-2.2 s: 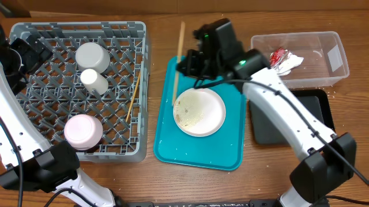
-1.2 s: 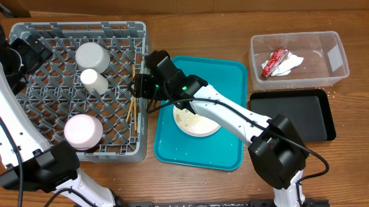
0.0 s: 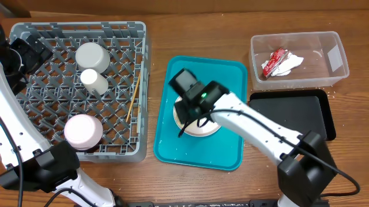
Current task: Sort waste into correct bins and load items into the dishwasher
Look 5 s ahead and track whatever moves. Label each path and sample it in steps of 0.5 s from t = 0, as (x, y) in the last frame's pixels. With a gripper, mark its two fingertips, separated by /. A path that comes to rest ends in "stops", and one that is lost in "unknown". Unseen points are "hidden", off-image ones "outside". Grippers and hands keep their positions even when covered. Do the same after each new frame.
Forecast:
pink plate: (199, 112) (199, 112) (203, 116) (205, 117) (203, 112) (205, 109) (211, 103) (220, 98) (239, 90) (271, 88) (292, 95)
rice leftovers: (189, 110) (189, 110) (195, 112) (201, 112) (203, 106) (210, 103) (216, 98) (225, 93) (245, 87) (277, 91) (297, 106)
robot's right gripper: (182, 114)/(195, 109) (174, 132)/(185, 125) (180, 134)/(185, 131) (183, 132)/(184, 132) (182, 121)/(182, 121) (185, 112)/(185, 112) (189, 109)/(189, 109) (198, 106)/(199, 106) (209, 95)/(209, 95) (251, 73)/(252, 73) (288, 71)/(288, 71)

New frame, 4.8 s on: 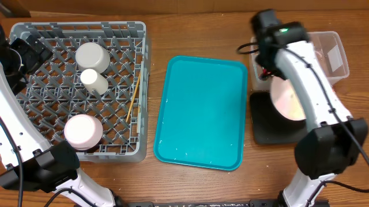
pink plate: (294, 95) (289, 96) (289, 96) (295, 95) (297, 92) (297, 91) (296, 90) (301, 87) stops
rice leftovers: (300, 105) (292, 109) (288, 113) (290, 116) (293, 118) stops
robot's right gripper: (282, 70)/(282, 70) (287, 69)/(287, 69) (293, 70)/(293, 70) (299, 69)/(299, 69) (305, 68)/(305, 68) (303, 66)/(303, 66) (303, 66)/(303, 66) (307, 65)/(307, 65) (304, 59)/(304, 59) (303, 63)/(303, 63) (303, 64)/(303, 64)

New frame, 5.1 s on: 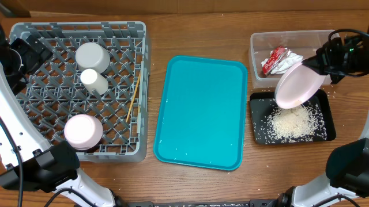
pink plate: (300, 85) (296, 81) (292, 78) (295, 82) (280, 105) (281, 118) stops
robot's right gripper: (303, 63)/(303, 63) (302, 61)/(302, 61) (296, 60)/(296, 60) (301, 62)/(301, 62) (284, 47)/(284, 47) (268, 47)/(268, 47) (275, 66)/(285, 76) (252, 89)/(266, 101) (256, 100)/(265, 108) (256, 102)/(264, 109) (256, 106)/(263, 111)

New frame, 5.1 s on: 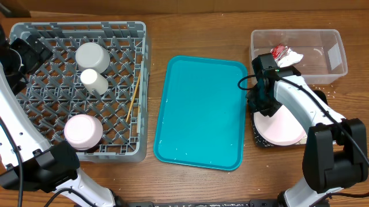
pink plate: (281, 118) (281, 119) (280, 120) (246, 88) (210, 55) (174, 43) (140, 64) (123, 81) stops
rice leftovers: (294, 124) (294, 126) (295, 133) stops
black tray: (292, 118) (293, 121) (293, 129) stops
robot's right gripper: (256, 106)/(262, 111) (258, 111)/(260, 113) (262, 102)/(262, 102) (266, 89)/(266, 89) (232, 49)/(232, 49) (147, 34)/(147, 34) (121, 61)/(121, 61) (137, 57)/(154, 62) (267, 33)/(289, 56) (303, 62)/(328, 86) (298, 57)/(321, 82)

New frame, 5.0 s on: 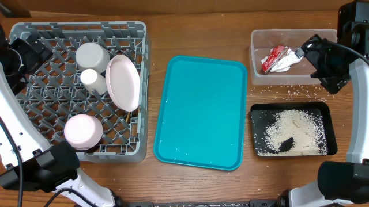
teal serving tray: (201, 113) (201, 113) (201, 113) (201, 113) (201, 113) (201, 113) (201, 113) (201, 113) (200, 111) (198, 108) (196, 102)
robot's left gripper: (28, 85)/(51, 58) (28, 85)/(51, 58) (28, 85)/(51, 58) (26, 85)/(49, 58) (47, 74)/(65, 48) (141, 55)/(145, 55) (211, 80)/(211, 80) (192, 69)/(192, 69) (179, 63)/(179, 63) (168, 59)/(168, 59) (161, 58)/(161, 58)
robot's right gripper: (298, 57)/(321, 82) (305, 52)/(329, 76) (309, 52)/(333, 77) stops

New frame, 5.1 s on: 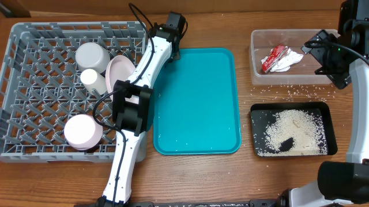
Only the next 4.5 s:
robot's left gripper: (161, 58)/(162, 58) (136, 36)/(167, 28) (125, 73)/(164, 66) (126, 109)/(166, 107) (129, 105)/(167, 114) (125, 91)/(160, 100) (100, 119)/(134, 124) (92, 112)/(127, 114) (90, 113)/(124, 113) (97, 122)/(129, 123)

